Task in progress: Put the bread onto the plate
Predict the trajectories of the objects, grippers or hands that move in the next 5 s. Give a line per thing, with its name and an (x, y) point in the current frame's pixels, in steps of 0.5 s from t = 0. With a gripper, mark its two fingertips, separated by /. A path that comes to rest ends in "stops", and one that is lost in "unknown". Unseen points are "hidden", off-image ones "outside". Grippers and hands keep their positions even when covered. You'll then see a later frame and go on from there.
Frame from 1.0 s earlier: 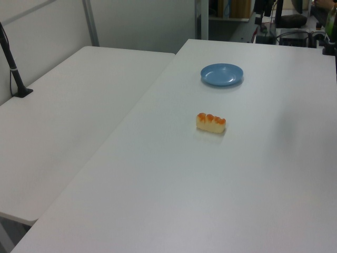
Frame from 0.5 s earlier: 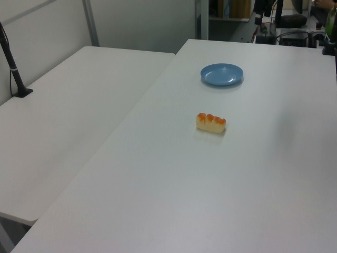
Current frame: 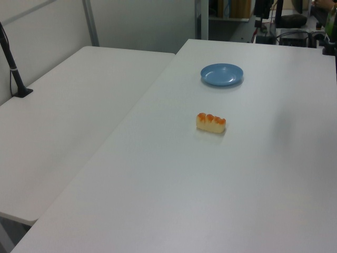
golden bread loaf: (211, 123) (211, 123) (211, 123) (211, 123) (211, 123) (211, 115) (218, 87) (231, 59) (232, 61) (227, 67) (225, 72)
gripper: (265, 19)/(258, 28) (249, 37)/(245, 46) (230, 72)/(222, 82) (218, 99)/(209, 110) (216, 109)/(207, 122) (212, 119)/(205, 130) (218, 85)/(215, 90) (233, 54)/(233, 59) (228, 63)/(228, 67) (225, 66)/(224, 69) (223, 73)/(222, 77)

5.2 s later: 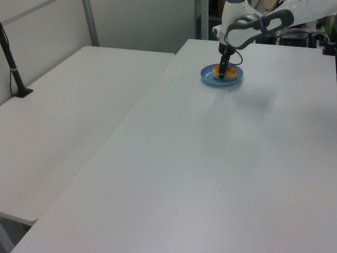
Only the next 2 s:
gripper: (224, 70)/(221, 78) (227, 51)/(221, 61) (251, 16)/(240, 22) (273, 3)/(259, 6) (267, 10)/(256, 14)

